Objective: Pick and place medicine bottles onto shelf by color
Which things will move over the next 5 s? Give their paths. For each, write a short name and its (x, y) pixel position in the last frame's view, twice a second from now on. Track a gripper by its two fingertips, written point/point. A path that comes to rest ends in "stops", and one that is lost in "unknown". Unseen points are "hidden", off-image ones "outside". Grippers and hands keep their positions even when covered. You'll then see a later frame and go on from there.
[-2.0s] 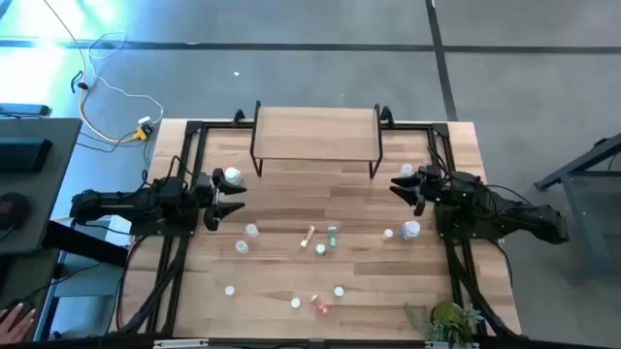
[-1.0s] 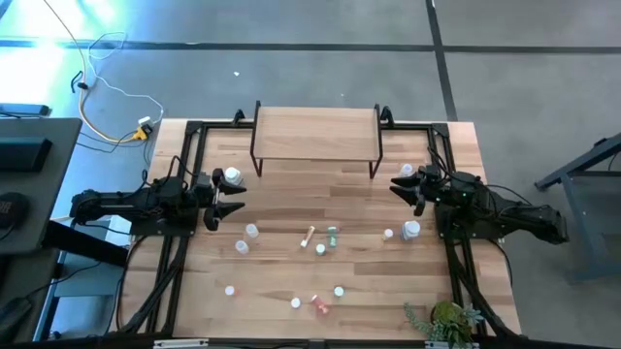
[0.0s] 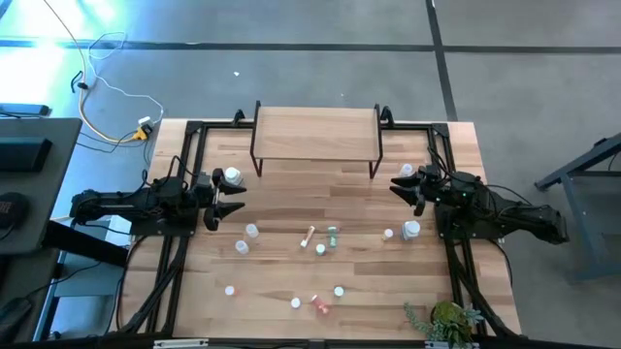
white medicine bottle: (252, 231) (252, 231) (252, 231) (252, 231) (252, 231) (252, 231) (252, 231) (252, 231) (254, 230) (256, 228) (259, 186)
robot's left gripper: (247, 192)/(246, 205) (247, 190)/(246, 204) (240, 175)/(237, 182) (236, 166)/(235, 179) (252, 187)/(252, 202) (254, 207)/(253, 222) (254, 217)/(254, 232) (253, 220)/(253, 234) (253, 223)/(252, 233) (256, 224)/(256, 232) (269, 199)/(271, 207)

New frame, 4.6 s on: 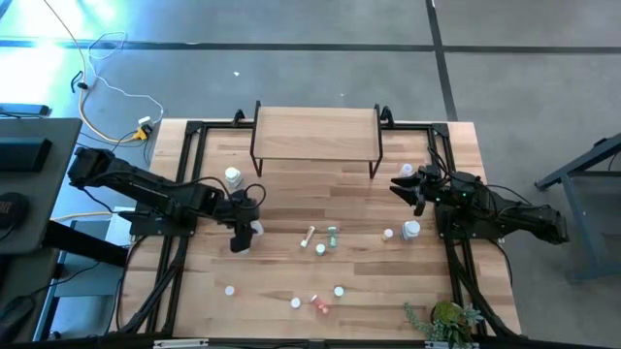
white medicine bottle: (256, 228) (260, 176) (264, 124) (267, 91) hidden hidden hidden hidden hidden hidden hidden
robot's left gripper: (257, 224)/(257, 231) (271, 189)/(273, 197) (268, 119)/(273, 126) (265, 89)/(272, 94) (268, 114)/(273, 120) (265, 110)/(271, 115) (272, 112)/(278, 117) (272, 112)/(279, 117) (271, 111)/(281, 118) (272, 103)/(282, 110) (274, 103)/(283, 112)

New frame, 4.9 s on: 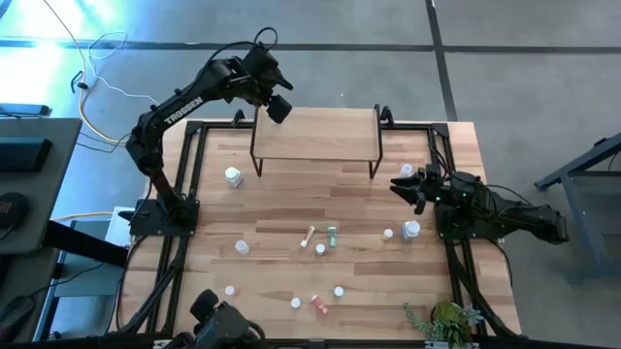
robot's left gripper: (272, 97)/(281, 106) (284, 129)/(291, 139) (293, 156)/(299, 166) (300, 160)/(305, 171) stops
robot's right gripper: (389, 187)/(390, 182) (391, 183)/(390, 179) (399, 180)/(400, 174) (404, 191)/(406, 183) (400, 212)/(401, 203) (397, 230)/(396, 220) (392, 237)/(391, 227) (388, 238)/(388, 228) (388, 238)/(388, 232) (386, 240)/(386, 234) (373, 218)/(374, 212)

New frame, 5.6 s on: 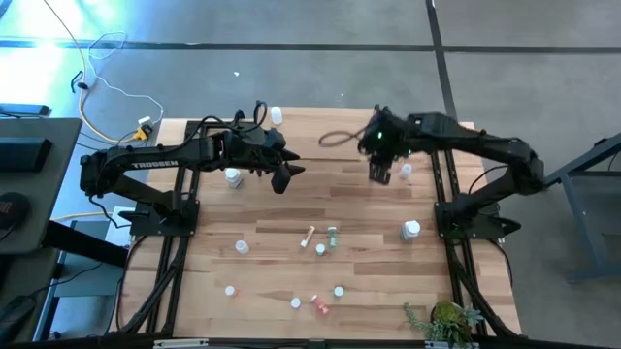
robot's left gripper: (300, 159)/(305, 170) (300, 158)/(305, 169) (300, 158)/(305, 169) (299, 159)/(304, 170) (299, 160)/(304, 171) (299, 159)/(304, 171) (299, 159)/(304, 171) (298, 160)/(303, 171) (290, 167)/(295, 178) (264, 196)/(268, 208) (245, 221)/(247, 235)
robot's right gripper: (369, 158)/(371, 152) (378, 113)/(381, 107) (371, 117)/(373, 112) (372, 128)/(374, 123) (371, 131)/(374, 126) (373, 133)/(376, 129) (370, 136)/(373, 131) (368, 137)/(373, 129) (364, 127)/(370, 118) (365, 114)/(371, 105) (371, 110)/(377, 101)

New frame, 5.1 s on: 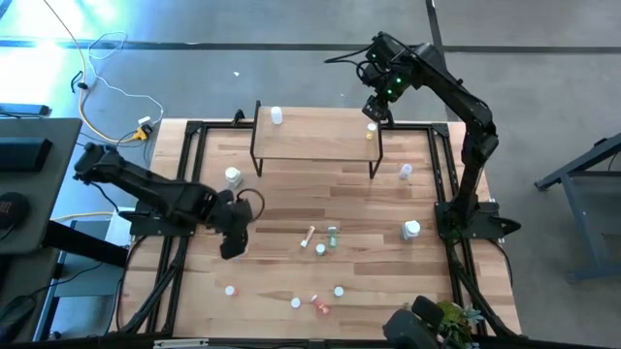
white medicine bottle: (242, 247) (242, 247) (242, 247) hidden hidden hidden (266, 206) (270, 158) (264, 133) (270, 135) (267, 141)
robot's left gripper: (240, 224)/(243, 238) (237, 233)/(240, 246) (241, 236)/(243, 250) (240, 239)/(242, 252) (241, 241)/(243, 250) (244, 241)/(246, 249) (262, 208)/(264, 216) (265, 151)/(267, 160) (258, 127)/(262, 134) (266, 128)/(269, 136) (264, 136)/(266, 144)

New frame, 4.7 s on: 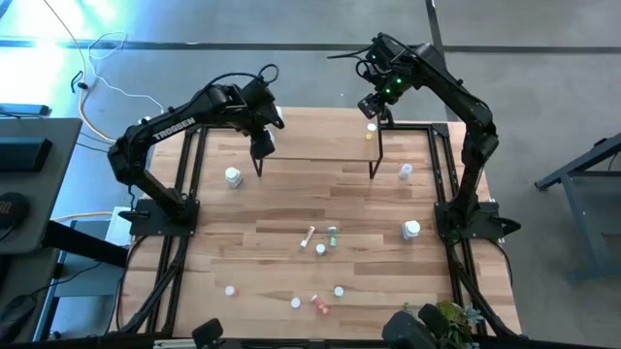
robot's left gripper: (265, 131)/(268, 139) (263, 138)/(266, 146) (266, 140)/(268, 147) (264, 141)/(267, 150) (263, 136)/(267, 149) (266, 127)/(270, 140) (269, 131)/(271, 144) (270, 151)/(272, 163) (277, 174)/(276, 187) (278, 188)/(276, 202) (275, 197)/(273, 210)
robot's right gripper: (370, 110)/(379, 104) (370, 110)/(378, 104) (367, 113)/(376, 106) (362, 119)/(370, 112) (362, 121)/(370, 113) (367, 134)/(376, 125) (363, 164)/(370, 157) (344, 193)/(349, 184) (337, 216)/(338, 205) (326, 240)/(325, 227) (320, 253)/(319, 240)

